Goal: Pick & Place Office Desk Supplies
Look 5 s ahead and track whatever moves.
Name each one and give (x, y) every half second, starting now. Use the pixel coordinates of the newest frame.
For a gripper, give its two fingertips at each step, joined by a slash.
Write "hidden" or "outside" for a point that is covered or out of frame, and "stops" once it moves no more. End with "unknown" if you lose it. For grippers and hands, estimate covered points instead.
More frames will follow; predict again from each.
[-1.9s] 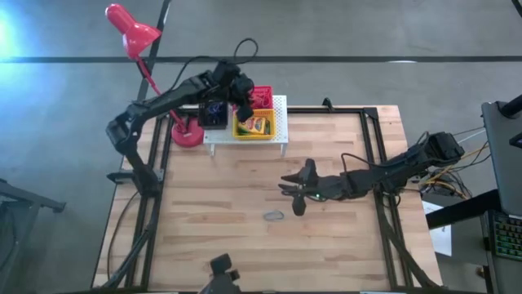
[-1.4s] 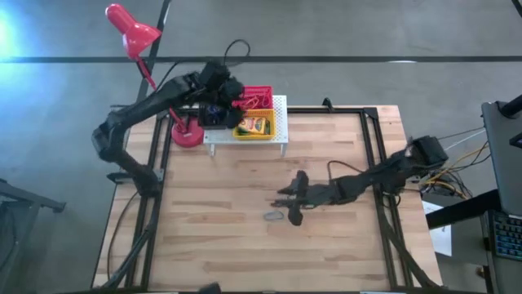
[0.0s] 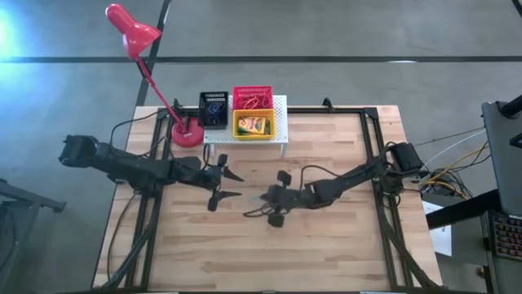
light blue large paper clip: (258, 199) (249, 186) (249, 186) (248, 147) (244, 129) (239, 112) (239, 101) (245, 101) (250, 101) stops
robot's left gripper: (244, 182)/(241, 194) (248, 175)/(248, 191) (247, 184)/(247, 186) (249, 153)/(249, 153) (250, 92)/(251, 93) (237, 88)/(242, 96) (236, 108)/(239, 116) (234, 128)/(236, 136) (233, 128)/(236, 136) (233, 128)/(236, 136) (204, 146)/(204, 156)
robot's right gripper: (261, 197)/(261, 197) (252, 187)/(252, 187) (252, 189)/(252, 188) (268, 191)/(272, 186) (271, 194)/(274, 189) (282, 195)/(284, 191) (312, 203)/(312, 202) (329, 197)/(329, 196) (336, 206)/(336, 206) stops

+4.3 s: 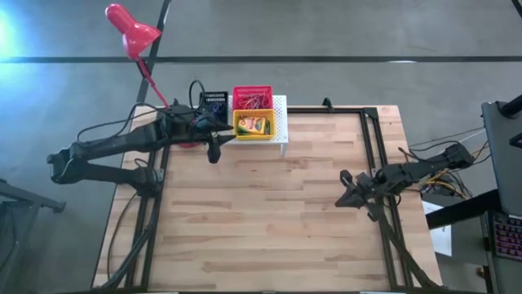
robot's left gripper: (233, 128)/(236, 136) (220, 136)/(222, 144) (200, 161)/(200, 171) (207, 168)/(206, 177) (207, 172)/(207, 172) stops
robot's right gripper: (336, 206)/(336, 206) (335, 206)/(335, 206) (335, 206)/(335, 206) (335, 206)/(335, 206) (335, 206)/(335, 206) (335, 206)/(335, 206) (333, 203)/(333, 203) (327, 196)/(327, 196) (331, 183)/(331, 183) stops

